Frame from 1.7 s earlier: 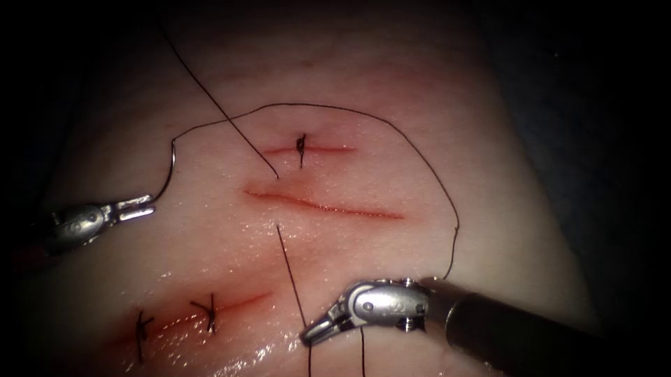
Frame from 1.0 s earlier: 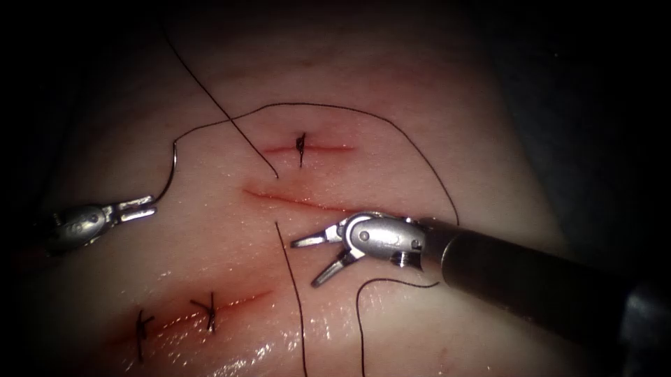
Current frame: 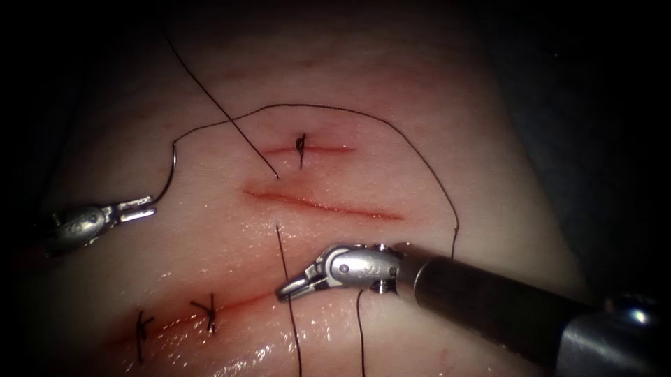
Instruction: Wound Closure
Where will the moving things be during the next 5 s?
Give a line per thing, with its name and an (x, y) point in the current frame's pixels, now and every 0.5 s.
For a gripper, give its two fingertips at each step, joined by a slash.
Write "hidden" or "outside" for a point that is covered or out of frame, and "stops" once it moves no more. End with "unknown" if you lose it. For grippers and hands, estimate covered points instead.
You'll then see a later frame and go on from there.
curved suture needle: (164, 182) (165, 183) (166, 183) (169, 179) (174, 171) (176, 172) (176, 173) (179, 167) (182, 149) (184, 139) (187, 138)
black suture thread: (318, 196) (318, 200) (318, 201) (318, 200) (319, 199) (326, 217) (332, 229) stops
left gripper: (151, 199)/(154, 212) (154, 200)/(157, 212) (153, 200)/(157, 212) (156, 195)/(159, 207) (161, 187)/(164, 199) (163, 187)/(166, 199) (164, 188)/(167, 200) (166, 182)/(169, 194) (171, 163)/(174, 174) (175, 151)/(178, 162) (179, 150)/(181, 161)
right gripper: (278, 293)/(282, 299) (266, 314)/(289, 347) (263, 251)/(285, 289) (265, 224)/(279, 252) (268, 237)/(274, 247) (286, 327)/(291, 334) (290, 371)/(296, 373) (281, 357)/(301, 376) (291, 249)/(303, 287) (286, 167)/(281, 204) (261, 139)/(245, 167)

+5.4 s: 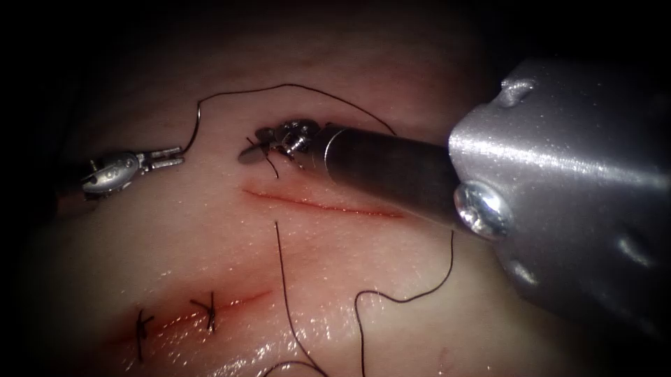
curved suture needle: (188, 138) (190, 140) (191, 137) (196, 132) (206, 128) stops
left gripper: (180, 150)/(183, 160) (182, 152)/(185, 162) (185, 148)/(187, 158) (191, 141)/(193, 151) (195, 136)/(199, 148) (177, 129)/(189, 171) (202, 168)/(213, 217) (266, 239)/(265, 269) (297, 296)/(291, 325) (303, 334)/(294, 370) (312, 354)/(302, 376)
right gripper: (257, 134)/(239, 158) (250, 145)/(247, 151) (246, 126)/(244, 131) (251, 117)/(249, 123) (258, 103)/(250, 119) (279, 89)/(269, 123) (310, 88)/(302, 129) (340, 93)/(334, 134) (353, 100)/(348, 141) (353, 104)/(349, 145) (350, 108)/(346, 149)

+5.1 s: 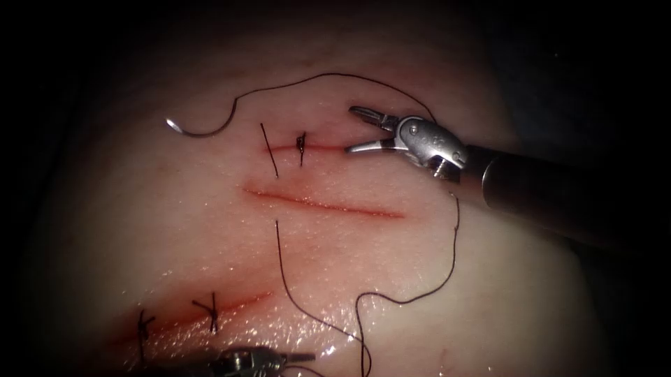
black suture thread: (343, 226) (343, 226) (336, 220) (329, 213) (324, 208) stops
left gripper: (315, 357)/(304, 376) (296, 348)/(294, 354) (261, 285)/(260, 292) (227, 223)/(226, 230) (203, 174)/(203, 181) (220, 181)/(221, 188) (238, 188)/(240, 195) (246, 191)/(248, 198) (239, 188)/(240, 195) (232, 185)/(233, 193) (231, 173)/(232, 180)
right gripper: (349, 109)/(345, 150) (348, 112)/(343, 154) (320, 142)/(318, 172) (293, 173)/(293, 190) (266, 195)/(268, 202) (246, 183)/(247, 190) (225, 171)/(226, 179) (217, 169)/(216, 182) (226, 180)/(225, 207) (235, 191)/(234, 231) (235, 201)/(244, 240)

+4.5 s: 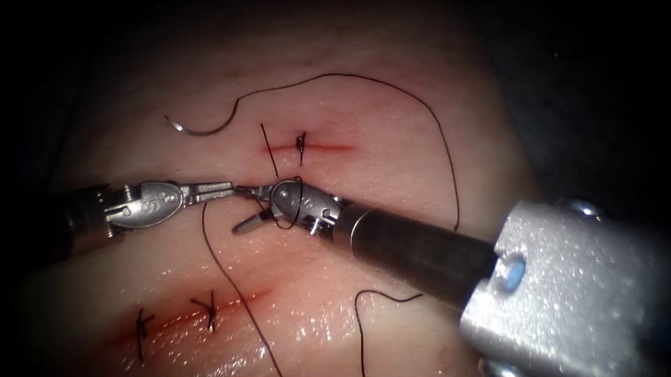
left gripper: (232, 185)/(233, 193) (231, 173)/(232, 180) (231, 160)/(232, 168) (250, 179)/(251, 186) (268, 188)/(269, 195) (277, 187)/(278, 195) (281, 186)/(282, 193) (284, 184)/(285, 191) (290, 180)/(291, 188) (295, 176)/(297, 184) (296, 176)/(297, 184)
right gripper: (235, 191)/(234, 231) (235, 201)/(244, 240) (235, 212)/(255, 248) (239, 177)/(252, 215) (253, 150)/(252, 185) (267, 140)/(257, 173) (275, 138)/(262, 169) (284, 137)/(267, 165) (290, 134)/(273, 160) (296, 132)/(279, 155) (288, 125)/(269, 147)

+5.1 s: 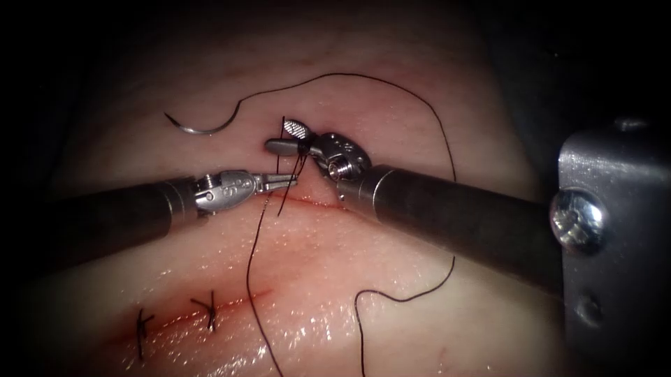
black suture thread: (335, 198) (335, 198) (334, 200) (332, 204) (328, 201) (326, 190) (323, 184) (321, 179) (323, 180) stops
left gripper: (296, 177)/(297, 184) (292, 178)/(294, 185) (284, 179)/(285, 186) (257, 175)/(257, 183) (240, 128)/(240, 136) (248, 55)/(248, 63) (243, 30)/(243, 37) (238, 9)/(238, 17) (249, 6)/(249, 13) (261, 2)/(261, 8) (265, 2)/(265, 8)
right gripper: (284, 124)/(265, 146) (279, 123)/(258, 143) (268, 138)/(265, 145) (263, 165)/(260, 172) (264, 195)/(261, 201) (272, 200)/(268, 206) (278, 209)/(274, 214) (283, 216)/(279, 222) (281, 229)/(276, 235) (278, 244)/(273, 250) (277, 254)/(272, 261)

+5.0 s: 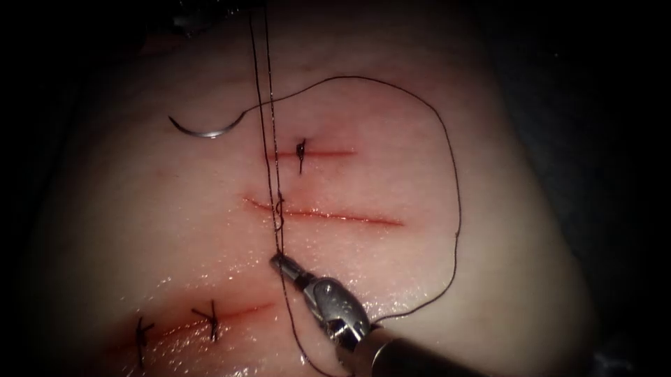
black suture thread: (326, 183) (324, 187) (324, 194) (323, 188) (323, 191) (326, 204) (313, 212) (307, 206) (302, 205) (318, 217) (320, 221)
left gripper: (265, 2)/(265, 8) (260, 4)/(260, 12) (256, 9)/(257, 17) (261, 2)/(261, 8) (254, 14)/(255, 21) (223, 84)/(224, 92) (194, 103)/(194, 112) (173, 85)/(174, 93) (151, 82)/(152, 90) (208, 158)/(208, 168) (217, 188)/(217, 198)
right gripper: (277, 254)/(272, 261) (277, 274)/(270, 281) (278, 286)/(272, 292) (273, 279)/(267, 285) (275, 275)/(266, 287) (301, 234)/(282, 274) (264, 281)/(258, 330) (307, 336)/(299, 376) (393, 236)/(377, 287) (311, 207)/(310, 216) (262, 178)/(262, 185)

